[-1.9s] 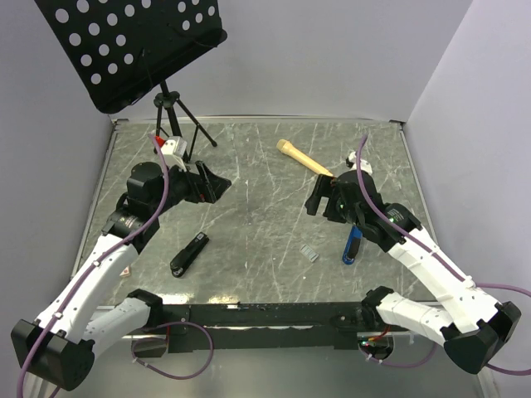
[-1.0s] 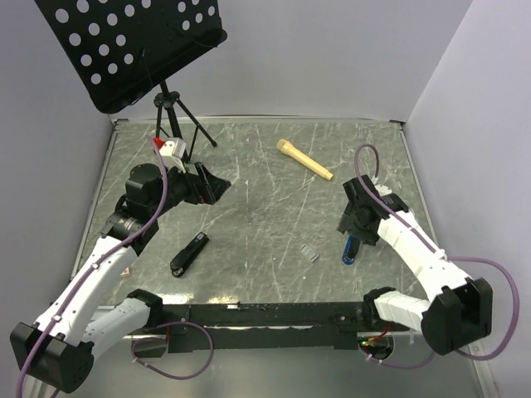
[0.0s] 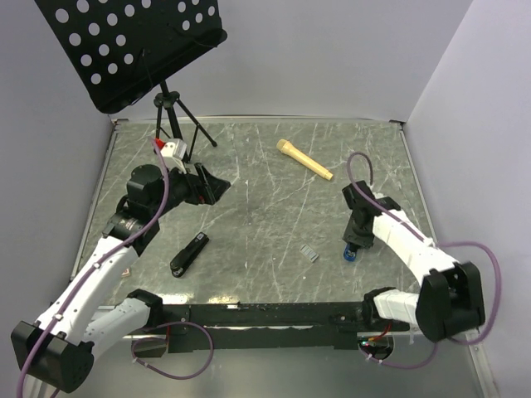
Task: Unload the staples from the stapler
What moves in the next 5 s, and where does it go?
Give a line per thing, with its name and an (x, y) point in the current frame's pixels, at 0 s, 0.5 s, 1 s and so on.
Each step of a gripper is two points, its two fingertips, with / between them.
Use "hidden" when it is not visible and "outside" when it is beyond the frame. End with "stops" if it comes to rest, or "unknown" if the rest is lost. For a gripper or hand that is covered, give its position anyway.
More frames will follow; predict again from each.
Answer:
blue stapler: (354, 240) (329, 230) (303, 220) (291, 212) (289, 212) (289, 214) (287, 216) (286, 216) (285, 218) (279, 214) (272, 209)
robot's left gripper: (207, 180)/(229, 183) (231, 189)/(249, 191) (266, 202)/(279, 202) (274, 214)/(285, 212) (281, 223)/(290, 220) (288, 224)/(289, 223) (286, 232)/(293, 229) (291, 231)/(291, 231) (288, 230)/(289, 230) (275, 230)/(276, 230) (257, 224)/(257, 225)
robot's right gripper: (351, 243)/(360, 246) (323, 219)/(331, 221) (295, 224)/(301, 226) (296, 219)/(303, 221) (292, 221)/(299, 222) (291, 224)/(297, 225) (290, 227)/(296, 228) (283, 229)/(296, 231) (283, 239)/(290, 240) (296, 220)/(301, 222) (295, 206)/(301, 207)

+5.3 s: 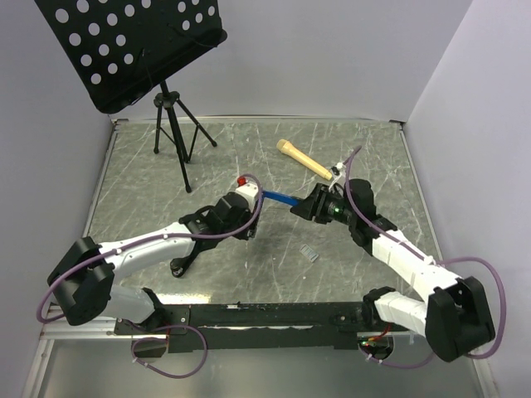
blue stapler: (268, 206) (270, 206) (270, 208) (270, 211) (269, 215) (271, 218) (279, 214) (283, 206) (284, 202) (283, 200) (280, 197)
robot's left gripper: (251, 225)/(251, 225) (239, 226)/(239, 226) (232, 223)/(233, 223) (233, 224)/(234, 225) (246, 233)/(247, 234) (242, 232)/(242, 232) (247, 240)/(248, 241) (271, 238)/(271, 239) (278, 235)/(278, 236) stops
robot's right gripper: (292, 208)/(299, 209) (290, 207)/(298, 208) (291, 208)/(298, 204) (289, 211)/(297, 207) (283, 222)/(294, 219) (285, 219)/(297, 213) (283, 211)/(298, 204) (285, 205)/(298, 201) (289, 200)/(299, 199) (291, 203)/(301, 202) (283, 208)/(292, 207)

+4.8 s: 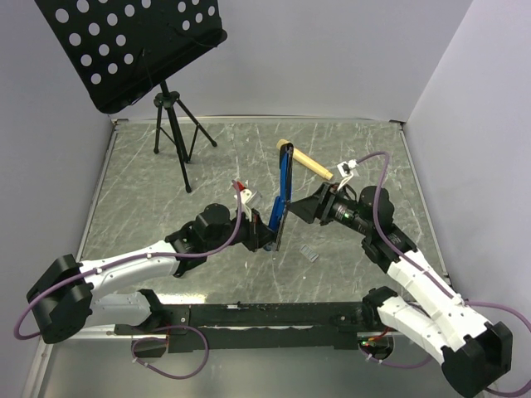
blue stapler: (281, 198) (279, 196) (279, 197) (299, 197) (349, 201) (366, 207) stops
robot's left gripper: (278, 234)/(278, 234) (278, 232)/(279, 232) (273, 230)/(280, 233) (271, 222)/(289, 232) (253, 208)/(276, 215) (211, 209)/(238, 205) (174, 216)/(202, 206) (167, 225)/(194, 213) (181, 231)/(206, 229) (187, 240)/(208, 242) (197, 242)/(200, 243)
robot's right gripper: (287, 205)/(297, 204) (275, 208)/(285, 207) (278, 205)/(282, 205) (300, 199)/(305, 200) (352, 196)/(357, 198) (367, 207)/(372, 208) (361, 209)/(370, 212) (353, 193)/(371, 199) (349, 191)/(366, 197) (345, 191)/(363, 197) (344, 191)/(361, 197)

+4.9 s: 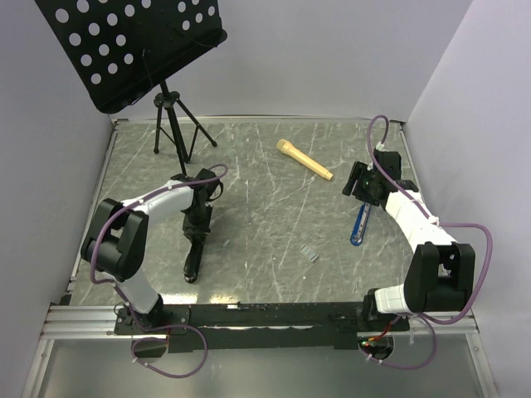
black stapler: (194, 257) (201, 239) (230, 234) (250, 229) (256, 222) (262, 215) (263, 216) (260, 213) (258, 206) (254, 202) (254, 202)
robot's left gripper: (196, 242)/(200, 243) (202, 224)/(207, 224) (241, 211)/(244, 211) (252, 211)/(255, 211) (253, 208)/(259, 209) (250, 219)/(257, 222) (262, 233)/(265, 235) (259, 233)/(263, 234) (260, 224)/(264, 223) (256, 218)/(260, 218) (256, 219)/(260, 219)
robot's right gripper: (344, 191)/(361, 198) (323, 189)/(338, 193) (274, 215)/(280, 209) (254, 233)/(258, 226) (253, 230)/(255, 228) (263, 220)/(264, 217) (263, 220)/(265, 217) (269, 226)/(275, 222) (263, 236)/(272, 230) (261, 227)/(269, 225) (262, 226)/(270, 226)

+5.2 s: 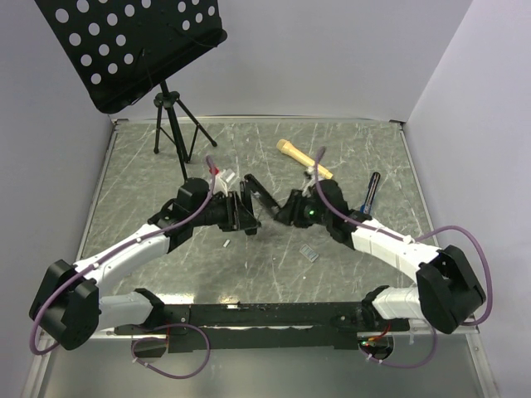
black stapler: (256, 202) (262, 211) (267, 216) (268, 216) (269, 216) (267, 214) (263, 210) (259, 220) (260, 223) (262, 213) (258, 205)
robot's left gripper: (256, 225)/(260, 225) (257, 241)/(261, 242) (260, 256)/(265, 257) (261, 262)/(266, 264) (261, 260)/(266, 263) (260, 257)/(265, 259) (251, 254)/(257, 257) (251, 254)/(257, 255) (261, 242)/(266, 242) (263, 229)/(267, 229) (261, 224)/(265, 224)
robot's right gripper: (274, 217)/(281, 218) (288, 207)/(296, 210) (291, 198)/(299, 201) (285, 182)/(293, 185) (276, 191)/(284, 192) (273, 195)/(282, 195) (269, 203)/(279, 204) (277, 203)/(285, 206) (287, 211)/(292, 213) (269, 237)/(275, 231) (269, 229)/(275, 226)

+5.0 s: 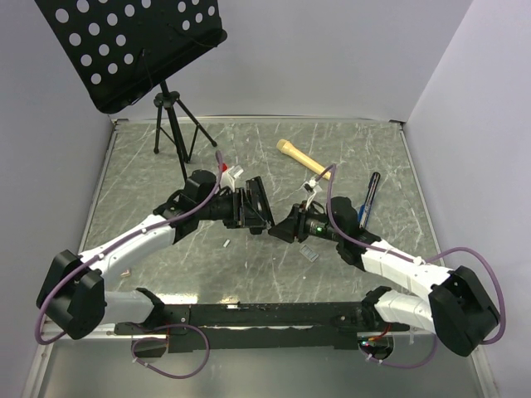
black stapler: (258, 205) (255, 202) (256, 204) (263, 213) (264, 217) (266, 215) (266, 208) (272, 202) (275, 204) (275, 204) (271, 207)
robot's left gripper: (261, 225)/(265, 224) (258, 220)/(262, 219) (260, 232)/(265, 232) (261, 244)/(265, 243) (261, 252)/(265, 252) (268, 259)/(272, 259) (274, 253)/(278, 253) (277, 243)/(279, 245) (276, 246)/(277, 247) (276, 246)/(277, 248) (276, 254)/(276, 257)
robot's right gripper: (270, 229)/(275, 227) (266, 219)/(273, 219) (283, 205)/(291, 205) (281, 208)/(292, 205) (287, 196)/(297, 196) (272, 173)/(281, 173) (266, 184)/(271, 185) (264, 201)/(264, 201) (276, 196)/(275, 197) (274, 187)/(274, 187) (267, 188)/(266, 187)

